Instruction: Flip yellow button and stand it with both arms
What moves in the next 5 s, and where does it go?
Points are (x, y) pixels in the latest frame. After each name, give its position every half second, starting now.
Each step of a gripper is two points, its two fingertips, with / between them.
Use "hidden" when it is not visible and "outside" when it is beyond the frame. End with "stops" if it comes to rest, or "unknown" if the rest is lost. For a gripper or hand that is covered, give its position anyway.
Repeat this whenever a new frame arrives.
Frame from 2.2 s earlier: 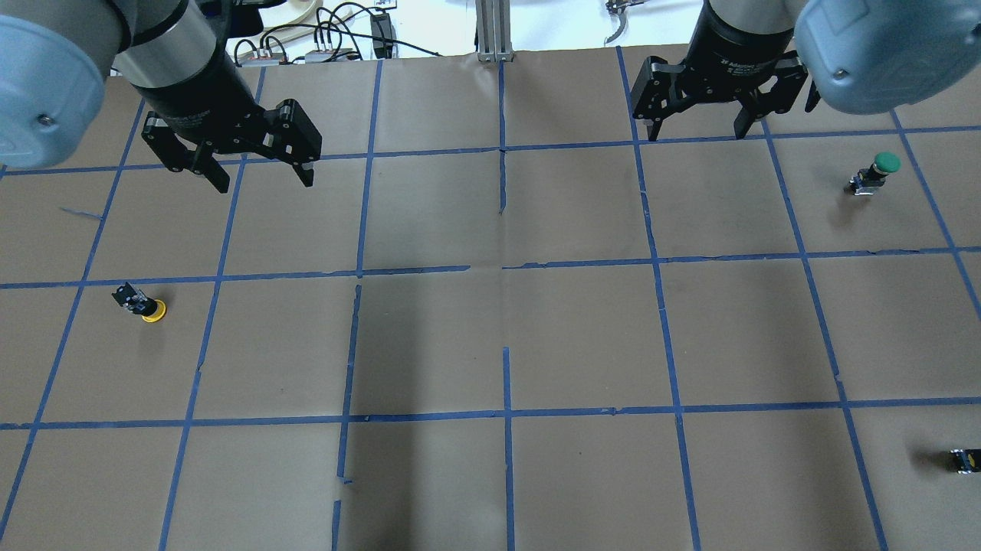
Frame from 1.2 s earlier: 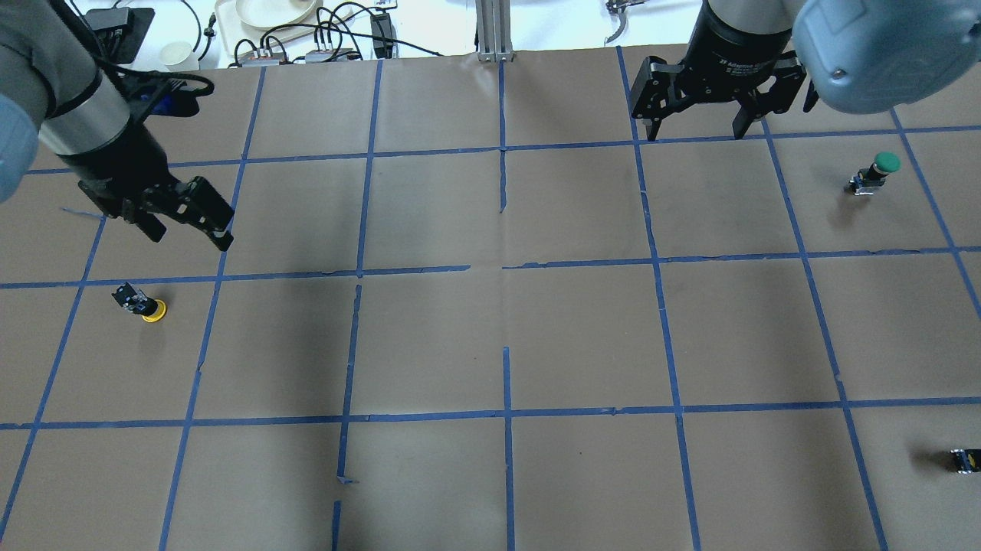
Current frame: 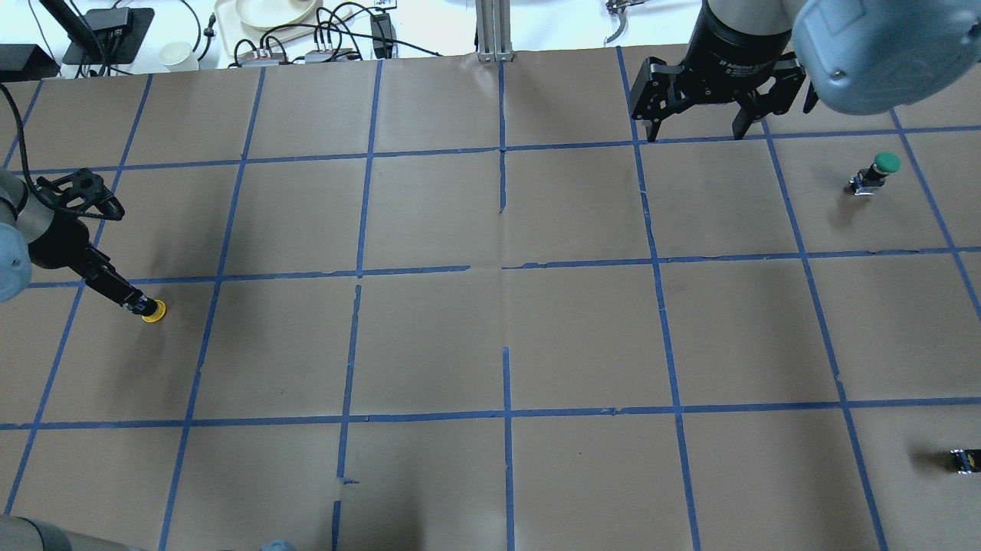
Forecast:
yellow push button: (139, 303) (139, 303) (139, 302) (148, 290) (255, 267) (354, 221) (429, 160) (478, 117) (506, 121) (519, 126) (523, 128)
robot's left gripper: (104, 265)/(135, 297) (118, 279)/(144, 308) (122, 292)/(139, 312) (128, 281)/(140, 295) (235, 256)/(247, 262) (341, 235)/(347, 227) (430, 157)/(428, 134) (474, 128)/(469, 101) (498, 136)/(494, 109) (512, 143)/(509, 116) (512, 143)/(510, 116)
robot's right gripper: (654, 134)/(733, 131) (654, 135)/(732, 133) (654, 137)/(732, 134) (653, 139)/(731, 136) (664, 128)/(742, 130) (696, 104)/(764, 132) (681, 97)/(732, 158) (620, 79)/(657, 169) (552, 39)/(584, 137) (501, 65)/(540, 157) (515, 79)/(559, 169)

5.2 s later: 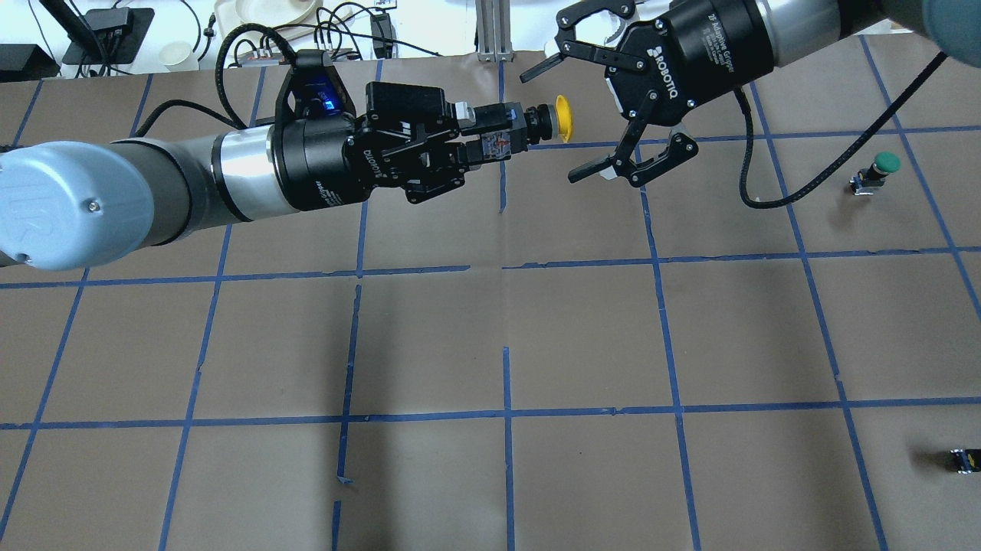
yellow push button: (524, 129) (524, 129) (524, 129) (531, 121) (539, 113) (632, 157) (719, 200) (776, 229) (842, 250) (911, 259) (923, 264)
robot's left gripper: (512, 143)/(510, 116) (513, 143)/(511, 116) (514, 144)/(512, 116) (510, 155)/(506, 110) (488, 177)/(484, 114) (400, 228)/(408, 181) (354, 263)/(383, 237) (318, 240)/(370, 230) (270, 218)/(339, 218) (236, 203)/(315, 199) (229, 194)/(307, 188)
robot's right gripper: (523, 84)/(568, 173) (526, 87)/(566, 168) (529, 110)/(549, 149) (530, 104)/(549, 144) (552, 97)/(574, 135) (644, 138)/(675, 153) (704, 180)/(732, 173) (778, 218)/(799, 200) (877, 251)/(888, 228) (903, 258)/(903, 230) (910, 259)/(899, 232)

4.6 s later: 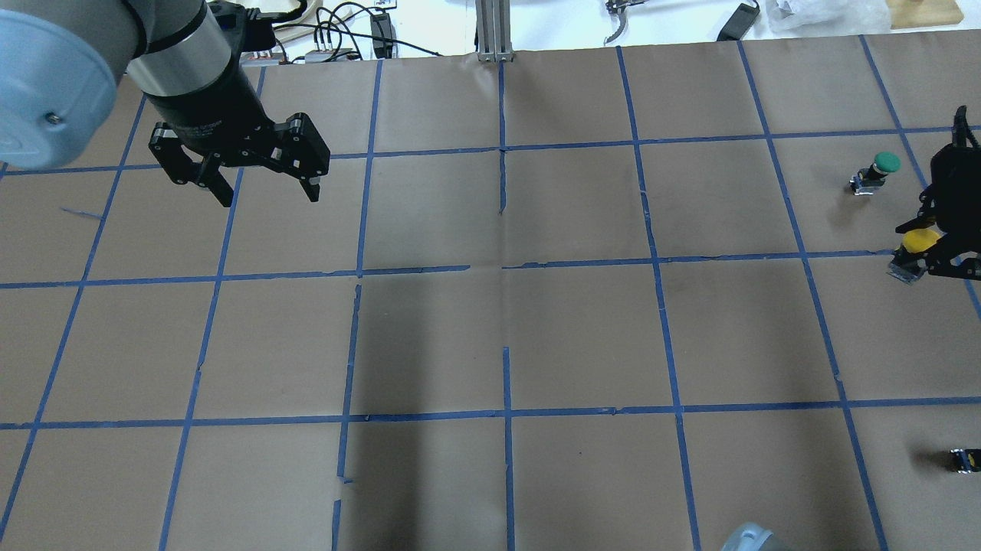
yellow push button: (914, 256) (926, 266) (929, 289) (927, 291) (924, 296) (920, 302) stops
robot's left gripper: (234, 201)/(312, 196) (228, 194)/(307, 187) (229, 193)/(307, 186) (225, 192)/(305, 185) (226, 192)/(306, 185) (228, 191)/(307, 185) (228, 192)/(307, 185) (226, 191)/(306, 183) (222, 188)/(303, 180) stops
robot's right gripper: (905, 256)/(903, 228) (918, 266)/(906, 240) (927, 293)/(914, 268) (926, 297)/(914, 272) (924, 301)/(912, 276) (942, 309)/(919, 261) outside/(971, 197) (978, 163)/(954, 107) (850, 137)/(846, 81) (708, 148)/(738, 99) (676, 131)/(736, 99)

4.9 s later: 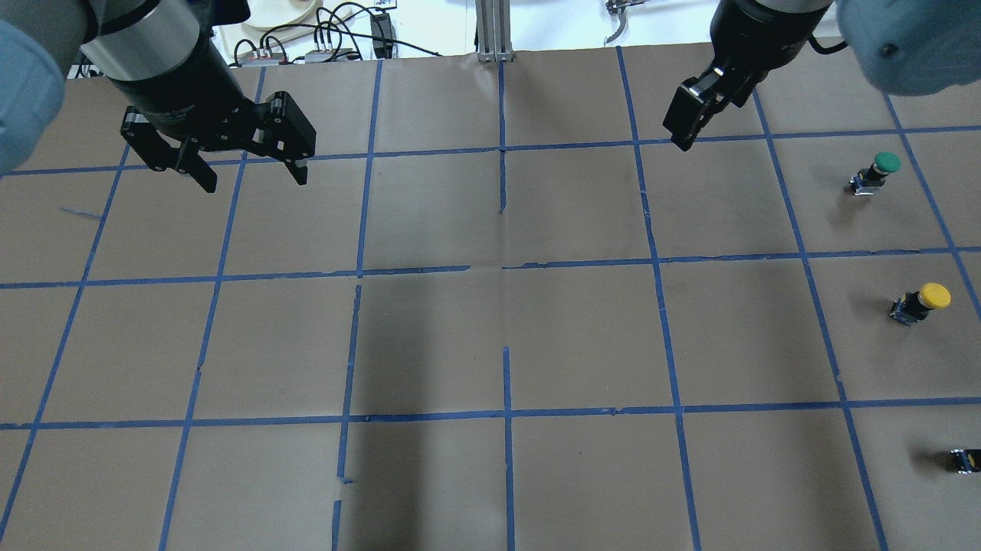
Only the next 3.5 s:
robot's left gripper: (218, 186)/(301, 178) (221, 182)/(303, 174) (223, 172)/(306, 163) (213, 179)/(297, 171) (204, 165)/(288, 158) stops
robot's right gripper: (679, 138)/(733, 100) (670, 110)/(746, 96) (668, 106)/(752, 99) (668, 108)/(752, 102) (668, 110)/(752, 103) (668, 111)/(752, 104) (660, 111)/(739, 104) (656, 100)/(731, 94)

